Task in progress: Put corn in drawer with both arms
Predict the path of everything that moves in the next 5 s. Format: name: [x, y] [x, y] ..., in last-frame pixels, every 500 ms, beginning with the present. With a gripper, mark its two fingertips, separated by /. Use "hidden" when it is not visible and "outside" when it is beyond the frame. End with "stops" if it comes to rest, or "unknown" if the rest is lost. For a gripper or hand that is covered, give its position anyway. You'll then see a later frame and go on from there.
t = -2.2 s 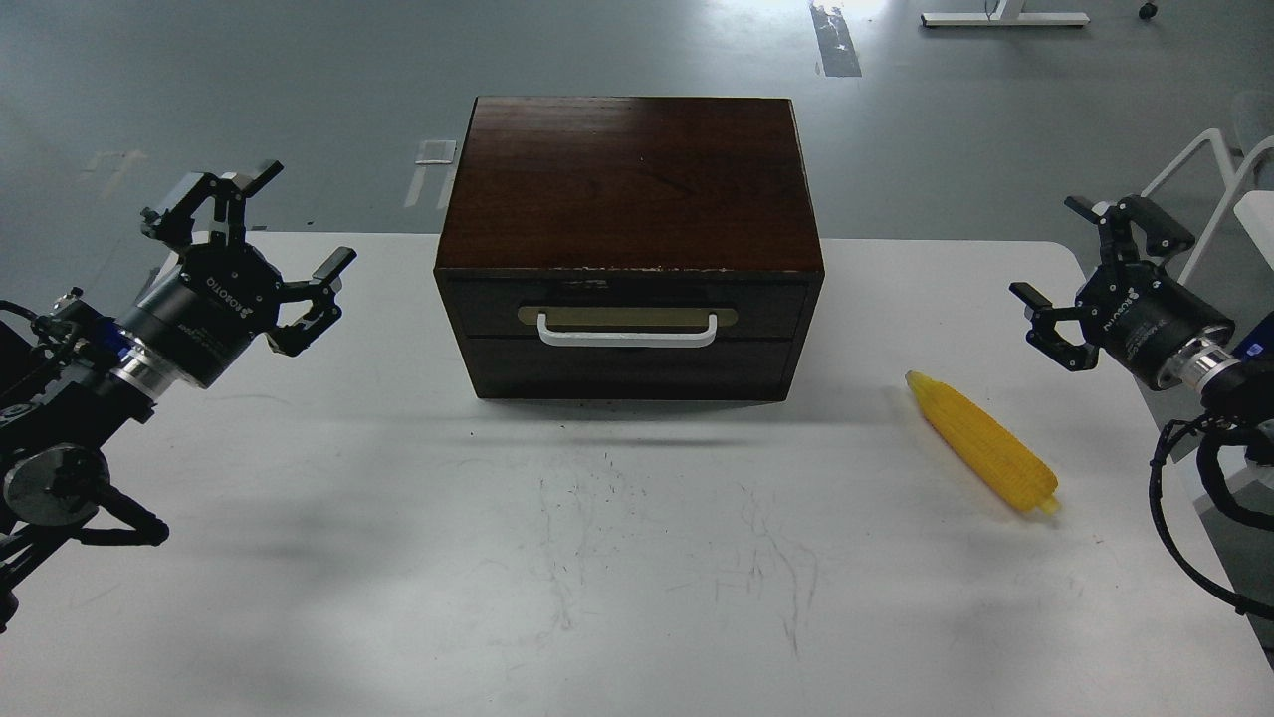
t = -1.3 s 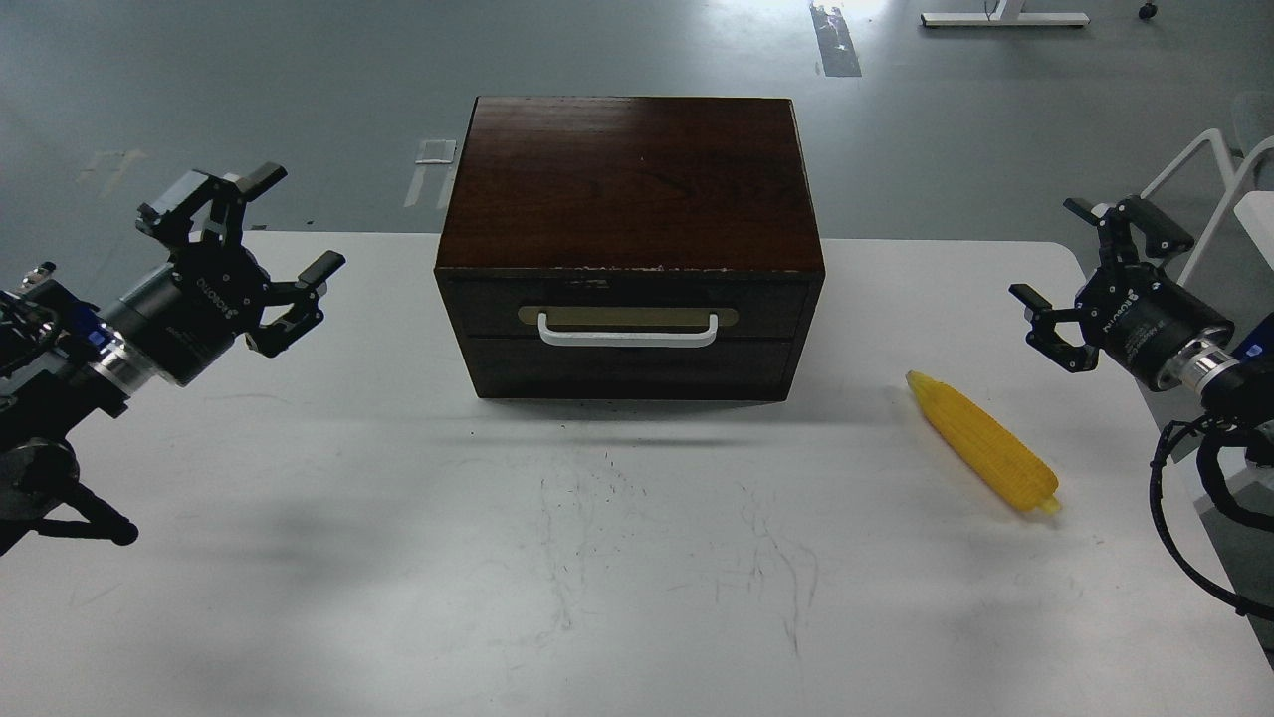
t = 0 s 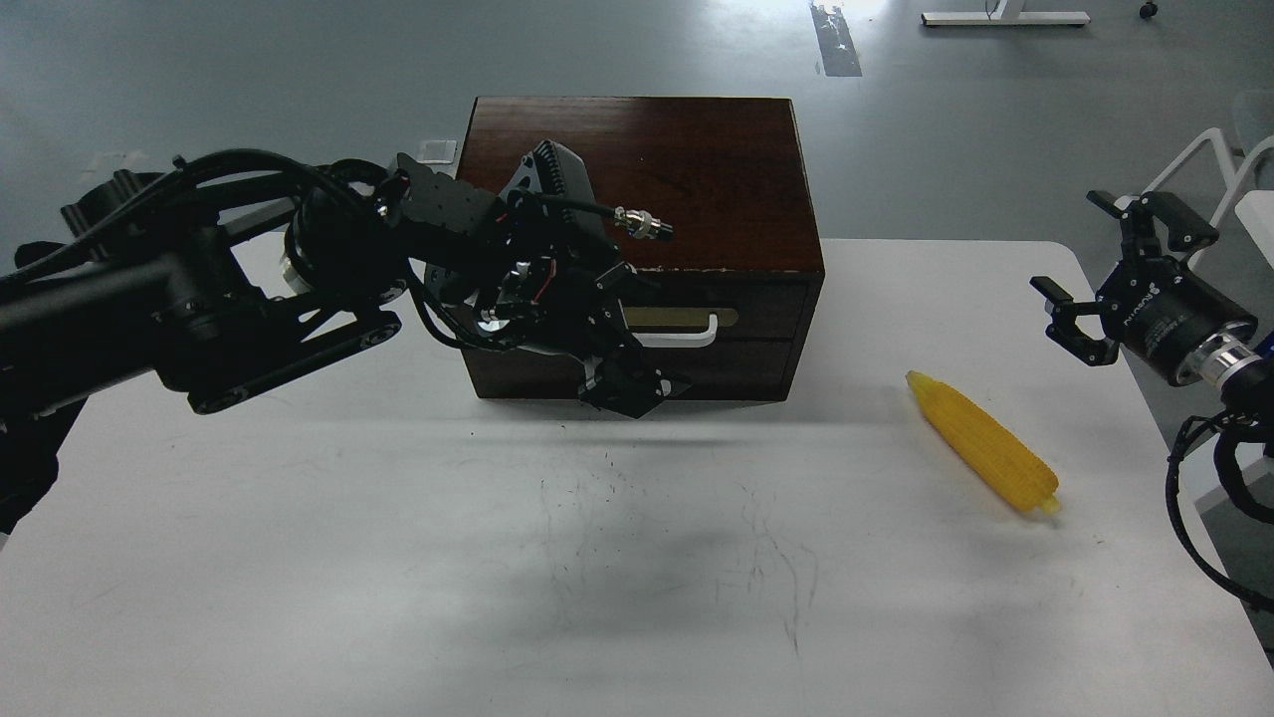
dark wooden drawer with white handle: [627, 313] [627, 313] [627, 313] [627, 315] [627, 331] [627, 351] stops
robot's left gripper: [687, 384]/[661, 299] [670, 399]/[648, 315] [661, 407]/[639, 325] [659, 411]/[636, 330] [666, 453]/[649, 367] [668, 516]/[662, 418] [706, 447]/[682, 355] [511, 109]/[514, 185] [268, 102]/[328, 191] [276, 154]/[334, 233] [283, 154]/[340, 233]
robot's right gripper: [1096, 197]/[1041, 276] [1096, 197]/[1040, 276] [1098, 198]/[1042, 276] [1098, 204]/[1043, 282] [1099, 204]/[1044, 282] [1099, 204]/[1044, 282] [1108, 202]/[1052, 281] [1119, 201]/[1063, 279] [1071, 220]/[1037, 300] [1033, 278]/[1067, 327] [999, 388]/[1058, 381]

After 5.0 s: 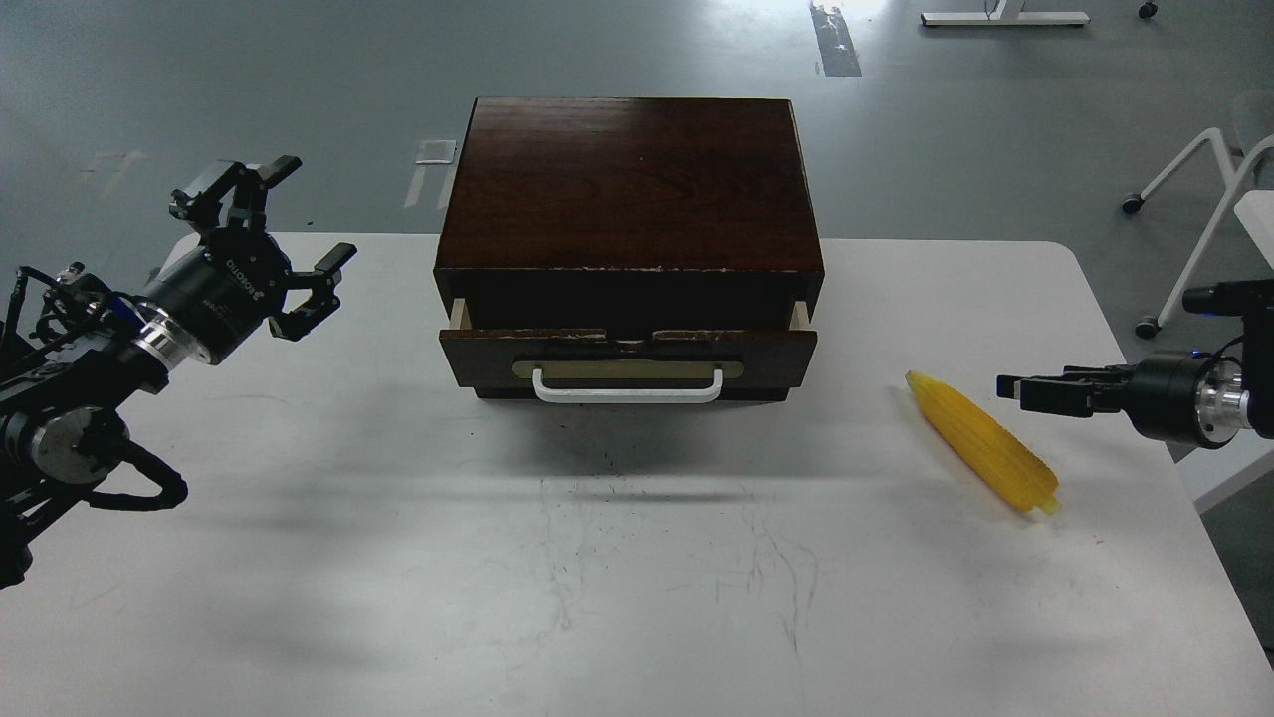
yellow corn cob: [983, 442] [986, 442] [994, 389] [944, 222] [787, 138] [631, 256] [620, 296] [637, 303] hidden hidden hidden
robot's left gripper: [283, 154]/[340, 233] [283, 151]/[340, 230] [283, 149]/[340, 228] [280, 141]/[338, 221] [275, 134]/[334, 215] [259, 130]/[320, 212] [254, 129]/[314, 212] [254, 130]/[315, 212] [254, 130]/[315, 212] [257, 122]/[319, 205] [269, 127]/[331, 210]
robot's right gripper: [997, 390]/[1057, 383] [974, 437]/[997, 430] [990, 439]/[990, 439] [1000, 184]/[1000, 184] [730, 125]/[730, 125] [619, 273]/[619, 273] [650, 301]/[650, 299] [655, 332]/[661, 280] [655, 338]/[662, 265] [661, 166]/[716, 103] [908, 44]/[918, 115]

